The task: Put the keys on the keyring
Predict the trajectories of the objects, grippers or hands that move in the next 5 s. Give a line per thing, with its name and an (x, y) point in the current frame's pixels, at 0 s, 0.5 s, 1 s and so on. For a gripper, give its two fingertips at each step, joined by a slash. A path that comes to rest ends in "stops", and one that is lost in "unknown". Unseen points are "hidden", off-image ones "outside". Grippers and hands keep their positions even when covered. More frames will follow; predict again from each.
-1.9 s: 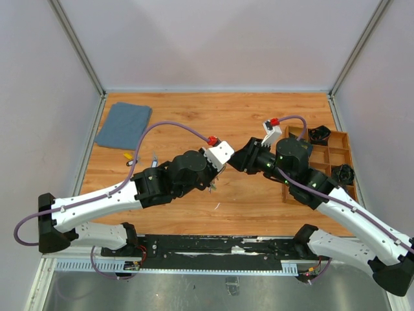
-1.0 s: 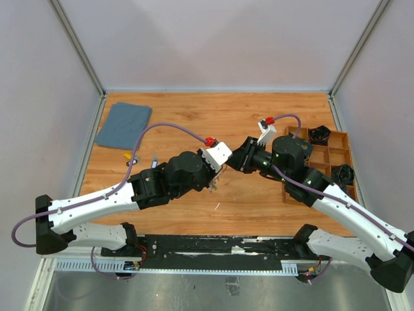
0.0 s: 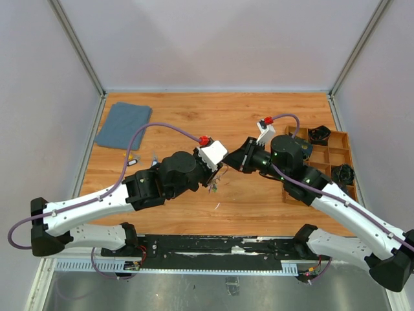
large metal keyring with tagged keys: (217, 178) (224, 177) (240, 190) (241, 194) (225, 182) (217, 178) stops
robot's left gripper: (218, 158)/(223, 164) (214, 158)/(220, 166) (189, 143)/(199, 148) (176, 144)/(188, 148) (170, 149)/(182, 152) (167, 153)/(180, 156) (163, 156)/(175, 157) (146, 171)/(159, 166) (129, 164)/(141, 156) (123, 157)/(135, 149) (129, 156)/(136, 152)
robot's right gripper: (222, 158)/(222, 158) (230, 158)/(230, 158) (244, 171)/(244, 171) (238, 180)/(239, 180) (207, 161)/(208, 161) (202, 158)/(211, 152) (219, 177)/(227, 173) (218, 182)/(226, 179) (220, 181)/(228, 178) (223, 185)/(231, 182) (222, 185)/(231, 182)

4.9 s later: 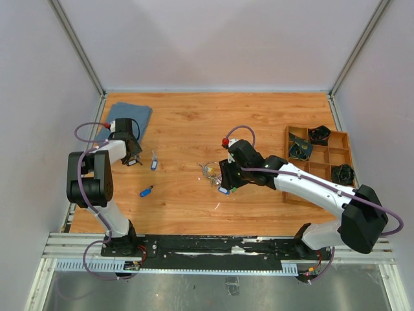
large metal keyring with tagged keys: (217, 178) (217, 178) (217, 178) (217, 178) (217, 178) (217, 178) (217, 178) (217, 178) (217, 178) (218, 180) (227, 185)
key with yellow tag: (131, 156) hidden hidden (192, 188) stops
key with black tag: (133, 161) (153, 172) (184, 187) (195, 193) (197, 194) (197, 194) (197, 194) (197, 194) (197, 194) (197, 194) (196, 198)
robot's left gripper: (128, 156)/(137, 152) (139, 162)/(142, 161) (184, 181)/(187, 180) (178, 164)/(191, 162) (177, 171)/(188, 171) (169, 160)/(182, 161) (164, 161)/(177, 162) (163, 161)/(176, 162) (163, 161)/(176, 162) (164, 161)/(177, 163) (180, 155)/(193, 161)
robot's right gripper: (223, 185)/(231, 182) (222, 185)/(231, 181) (225, 183)/(235, 179) (230, 181)/(240, 178) (223, 188)/(229, 185) (211, 188)/(215, 187) (208, 185)/(212, 184) (208, 186)/(213, 185) (209, 183)/(212, 183) (217, 182)/(217, 182) (231, 179)/(231, 179)

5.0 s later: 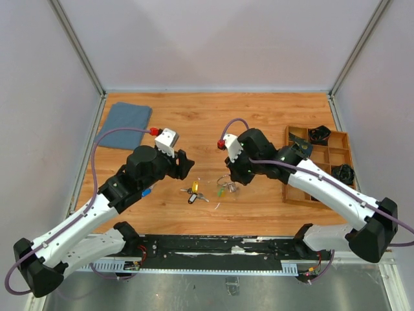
large metal keyring with tagged keys: (227, 185) (232, 184) (235, 183) (238, 187) (232, 190) hidden hidden hidden hidden hidden hidden
robot's left gripper: (182, 155)/(194, 161) (209, 154)/(222, 169) (232, 165)/(243, 185) (230, 162)/(240, 179) (231, 160)/(240, 177) (241, 172)/(245, 183) (242, 176)/(242, 177) (242, 177)/(242, 177) (240, 173)/(240, 173) (237, 168)/(237, 168) (236, 167)/(236, 167)
robot's right gripper: (232, 179)/(232, 178) (240, 176)/(240, 175) (242, 175)/(242, 175) (244, 178)/(244, 178) (243, 181)/(243, 181) (242, 182)/(243, 182) (243, 184)/(243, 184) (244, 180)/(247, 177) (249, 172)/(255, 165) (245, 168)/(252, 162) (243, 169)/(248, 164)

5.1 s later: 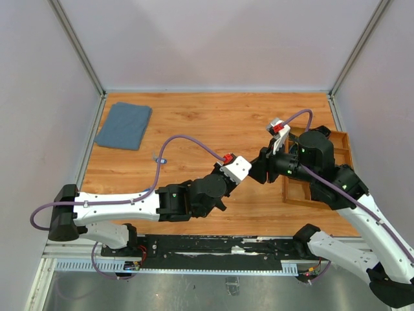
robot's left gripper: (236, 167)/(236, 167) (236, 167)/(236, 167) (233, 163)/(236, 166) (222, 158)/(232, 169) (223, 152)/(232, 164) (228, 157)/(235, 168) (233, 160)/(236, 167) (235, 163)/(236, 166) stops
robot's right gripper: (242, 169)/(247, 165) (241, 169)/(244, 167) (239, 166)/(239, 166) (239, 160)/(240, 159) (237, 161)/(238, 160) (236, 162)/(237, 162) (235, 165)/(235, 164) (236, 165)/(236, 165) (240, 164)/(243, 160) (249, 160)/(254, 155) (238, 167)/(242, 162)

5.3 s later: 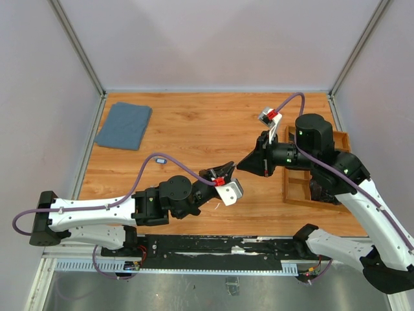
robot's right gripper: (237, 166)/(238, 165) (236, 166)/(237, 166) (236, 166)/(236, 166) (236, 166)/(236, 166) (237, 165)/(239, 163) (245, 161)/(249, 156) (237, 165)/(241, 160) (235, 166)/(236, 165) (235, 165)/(235, 165) (236, 162)/(236, 162) (239, 162)/(242, 159)

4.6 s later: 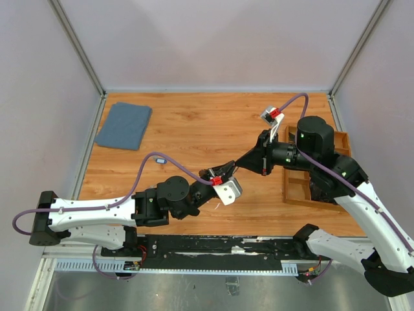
robot's left gripper: (235, 163)/(236, 164) (235, 163)/(235, 164) (235, 164)/(235, 165) (233, 162)/(235, 165) (234, 160)/(235, 163) (236, 164)/(236, 164) (236, 166)/(236, 166) (236, 165)/(237, 166) (230, 156)/(237, 165) (230, 160)/(233, 164) (231, 160)/(235, 165)
robot's right gripper: (236, 162)/(236, 162) (241, 162)/(244, 158) (235, 163)/(239, 159) (236, 161)/(236, 161) (236, 161)/(237, 161) (236, 165)/(240, 160) (235, 166)/(239, 161) stops

